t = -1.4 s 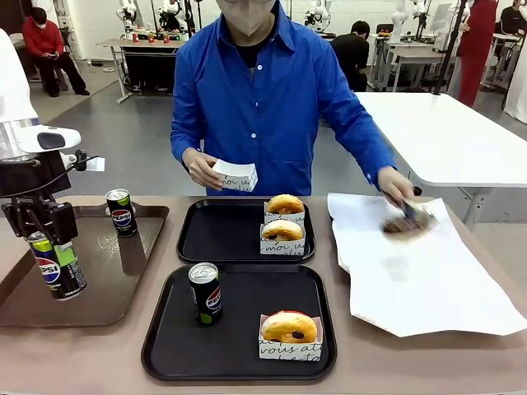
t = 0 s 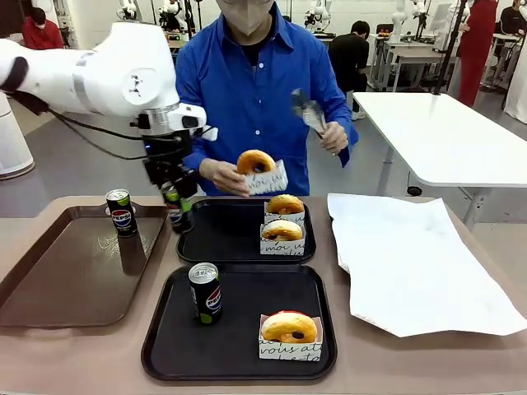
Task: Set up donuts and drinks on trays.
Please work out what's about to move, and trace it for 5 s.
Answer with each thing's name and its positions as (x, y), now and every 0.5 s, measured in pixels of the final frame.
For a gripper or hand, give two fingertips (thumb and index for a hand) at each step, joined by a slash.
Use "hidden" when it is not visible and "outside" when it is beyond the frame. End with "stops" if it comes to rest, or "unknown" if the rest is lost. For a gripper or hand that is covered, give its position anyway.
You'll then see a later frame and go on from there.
black Pepsi can: (178, 208) (142, 214) (106, 220) (112, 214) (180, 201) (201, 210) (203, 214) stops
chocolate-topped donut: (256, 165) (268, 209) (279, 252) (287, 278) stops
white printed paper box: (263, 179) (273, 220) (282, 261) (287, 286) stops
metal tongs: (315, 120) (319, 124) (323, 128) (320, 127) (305, 124) (300, 126) (307, 131) (314, 134) (320, 137) stops
hand on the left: (238, 169)/(247, 180) (232, 170)/(236, 180) (226, 171)/(224, 179) (205, 188)/(201, 195) outside outside outside outside outside outside outside
hand on the right: (323, 128)/(320, 137) (319, 133)/(320, 141) (315, 137)/(320, 144) (306, 139)/(312, 145) (292, 137)/(297, 144) (286, 137)/(291, 145) (295, 141)/(299, 149) (302, 144)/(307, 152) (307, 145)/(313, 153) stops
robot's left gripper: (185, 210)/(169, 203) (6, 281)/outside (42, 252)/(33, 240) (118, 215)/(105, 205) (194, 202)/(180, 193) (210, 216)/(196, 206) (215, 216)/(195, 203) (209, 204)/(181, 195) (163, 223)/(133, 214) (157, 227)/(126, 219) (153, 218)/(122, 213)

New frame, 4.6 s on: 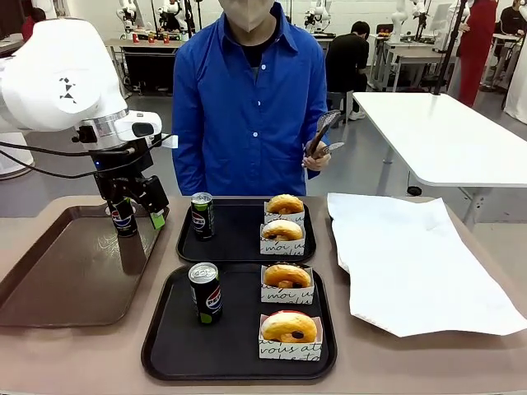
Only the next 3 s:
robot's left gripper: (159, 227)/(128, 218) (140, 207)/(110, 206) (24, 171)/(3, 194) outside outside outside outside

